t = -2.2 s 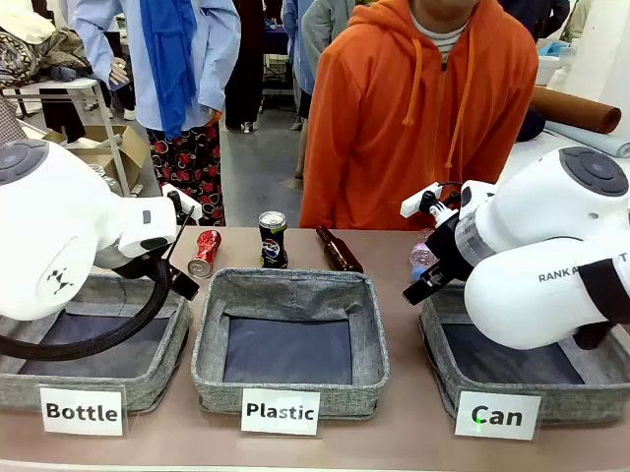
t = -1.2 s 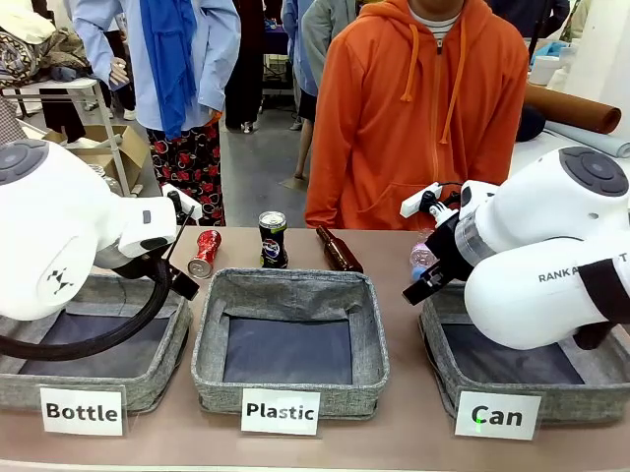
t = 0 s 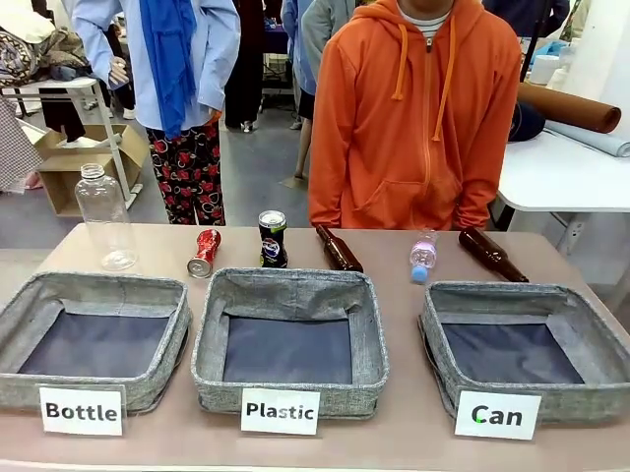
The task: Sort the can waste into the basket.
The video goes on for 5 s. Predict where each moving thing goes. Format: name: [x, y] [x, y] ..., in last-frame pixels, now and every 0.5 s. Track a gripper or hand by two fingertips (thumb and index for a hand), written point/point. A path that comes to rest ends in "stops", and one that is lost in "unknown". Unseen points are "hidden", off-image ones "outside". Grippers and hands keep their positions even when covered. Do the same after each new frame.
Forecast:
small plastic bottle with blue cap: [423, 257] [423, 257] [423, 257] [423, 257] [423, 257] [423, 257] [423, 257] [424, 257] [420, 219] [405, 183] [385, 165]
hand on the left: outside outside outside outside outside outside outside outside [388, 167]/[382, 189] [385, 163]/[387, 187] [380, 157]/[396, 185]
hand on the right: outside outside outside outside outside [435, 223]/[442, 229] [416, 204]/[423, 211] [411, 239]/[436, 254] [407, 208]/[430, 227] [398, 175]/[414, 196] [391, 160]/[396, 183]
robot's left gripper: outside outside outside outside [123, 227]/[85, 229] [151, 231]/[110, 224] [167, 223]/[124, 227] [216, 234]/[175, 245] [225, 254]/[187, 258] [213, 258]/[207, 259] [211, 254]/[198, 255]

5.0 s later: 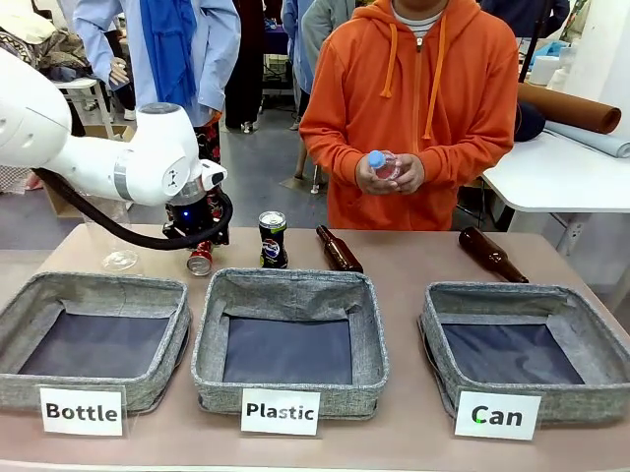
crushed red can: [203, 251] [149, 248] [95, 246] [41, 243] [126, 248] [206, 239] [407, 233] [522, 299] [527, 326] [527, 345] [527, 359]
small plastic bottle with blue cap: [385, 165] [365, 222] [344, 278] [324, 334] [323, 352] stops
hand on the left: [380, 157]/[396, 185] [369, 213]/[363, 237] [359, 269]/[330, 290] [348, 325]/[297, 342] [355, 276]/[318, 295] [374, 196]/[369, 205] [387, 192]/[378, 198] outside outside outside outside
hand on the right: [391, 160]/[396, 183] outside outside outside outside [448, 221]/[459, 230] [478, 237]/[511, 246] [480, 248]/[504, 258] outside outside outside
robot's left gripper: [211, 254]/[198, 255] [178, 209]/[168, 207] [50, 253]/[46, 247] [60, 257]/[56, 251] [153, 266]/[156, 258] [206, 249]/[208, 242] [443, 240]/[439, 230] [530, 326]/[522, 316] [535, 338]/[511, 303] [540, 332]/[518, 297] [530, 335]/[510, 298]

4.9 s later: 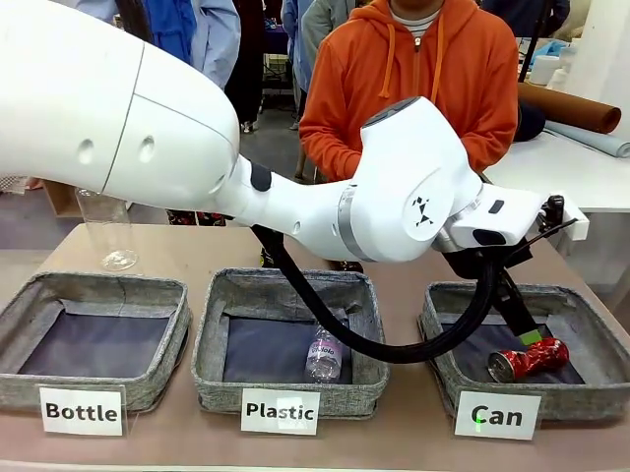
brown glass bottle: hidden hidden hidden [158, 225] [120, 314] [114, 341] [102, 341] [111, 341] [124, 341] stops
hand on the left: outside outside outside [181, 234]/[135, 224] [147, 317]/[92, 309] [173, 296]/[128, 300] [252, 226]/[229, 234] [354, 185]/[346, 194] [350, 182]/[343, 190] [211, 163]/[192, 164] [111, 158]/[80, 153]
robot's left gripper: [532, 335]/[510, 297] [518, 318]/[500, 281] [458, 269]/[447, 233] [430, 258]/[420, 224] [423, 267]/[414, 232] [382, 259]/[375, 229] [234, 231]/[237, 213] [63, 204]/[71, 224] outside/[11, 265] [8, 219]/[21, 254] [22, 219]/[32, 253]
robot's right gripper: outside outside outside outside outside outside outside [534, 254]/[529, 201] [519, 243]/[528, 185] [512, 245]/[518, 186] [512, 245]/[519, 186]

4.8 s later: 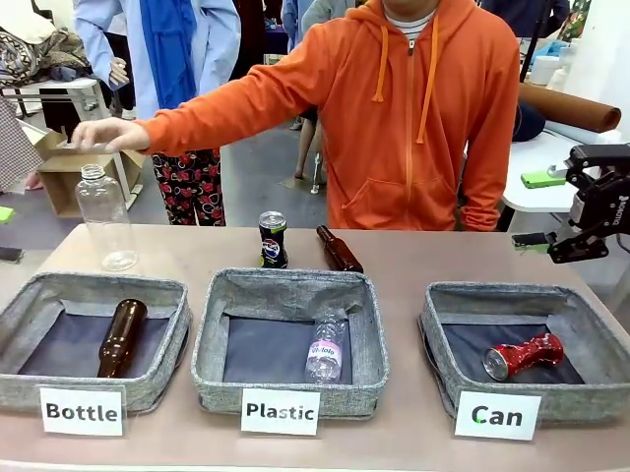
brown glass bottle: [340, 252] [340, 252] [340, 252] [340, 252] [340, 252] [340, 252] [340, 252] [340, 252] [337, 253] [363, 205] [356, 191]
large clear plastic bottle: [105, 218] [110, 211] [125, 187] [184, 146] [255, 275] [254, 301] [252, 327] [252, 337] stops
hand on the left: [107, 150]/[79, 146] [116, 170]/[83, 164] [131, 164]/[93, 158] [189, 108]/[140, 115] [290, 234]/[228, 259] [310, 208]/[271, 227] [331, 182]/[314, 195] [356, 221]/[335, 230] [348, 246]/[330, 252] [368, 194]/[352, 214] [366, 180]/[345, 204]
hand on the right: outside outside outside outside outside outside outside outside [426, 210]/[423, 223] [410, 177]/[400, 215] [395, 174]/[388, 215]
robot's left gripper: [7, 220]/[20, 256] [83, 197]/[85, 225] outside outside [18, 199]/[28, 224] [117, 206]/[121, 216] [119, 208]/[123, 205] [134, 209]/[134, 199] [218, 247]/[223, 223] [231, 249]/[234, 226] [255, 249]/[253, 226]

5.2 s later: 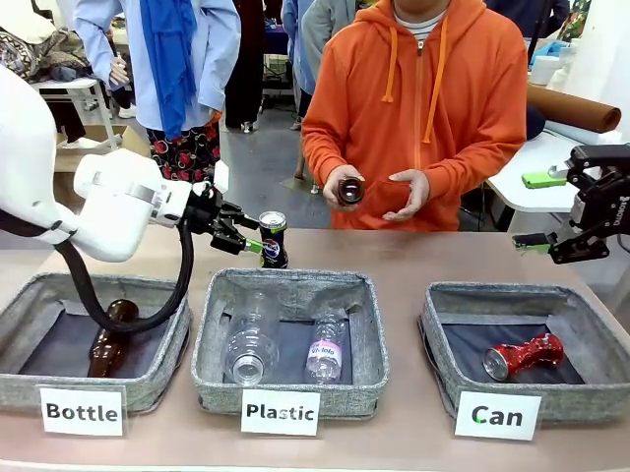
brown glass bottle: [111, 341] [109, 341] [117, 341] [108, 341] [83, 341] [88, 341] [106, 341] [108, 341] [110, 341] [105, 341] [100, 341]
brown glass bottle: [349, 190] [290, 179] [157, 246] [140, 332] [133, 331] [135, 328] [137, 328] [139, 328] [149, 331] [145, 333] [141, 335]
hand on the left: [362, 180]/[339, 204] [311, 179]/[279, 195] [187, 247]/[139, 238] [163, 320]/[122, 325] [152, 297]/[125, 300] [210, 224]/[201, 231] [344, 164]/[340, 177] outside outside outside outside
hand on the right: [390, 177]/[384, 216] [403, 194]/[400, 223] [408, 208]/[408, 228] outside outside outside outside outside outside outside outside
robot's left gripper: [261, 249]/[259, 226] [158, 212]/[160, 190] outside outside outside [12, 122]/[9, 104] [100, 152]/[99, 133] [192, 213]/[188, 192] [247, 242]/[244, 220] [261, 247]/[259, 226] [272, 253]/[271, 233]

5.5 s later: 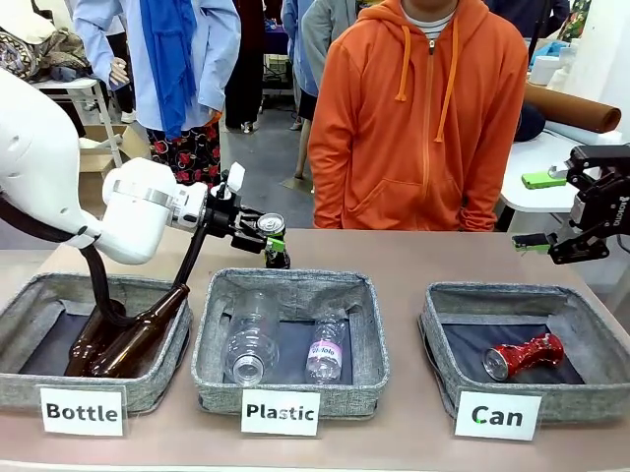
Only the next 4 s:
black Pepsi can: [275, 242] [267, 240] [230, 221] [173, 196] [160, 198] [159, 206] [417, 205] [532, 313] [529, 302]
brown glass bottle: [137, 337] [136, 337] [129, 338] [118, 338] [124, 338] [133, 337] stops
robot's left gripper: [286, 245]/[286, 233] [287, 244]/[288, 234] [279, 209]/[279, 209] [214, 186]/[214, 186] [165, 242]/[166, 242] [194, 217]/[195, 216] [465, 209]/[465, 209] [565, 320]/[564, 319] [570, 302]/[569, 301]
robot's right gripper: [513, 246]/[520, 187] [513, 246]/[520, 187] [513, 246]/[520, 187] [513, 246]/[520, 187] [513, 246]/[520, 187] [517, 248]/[523, 190] outside outside outside

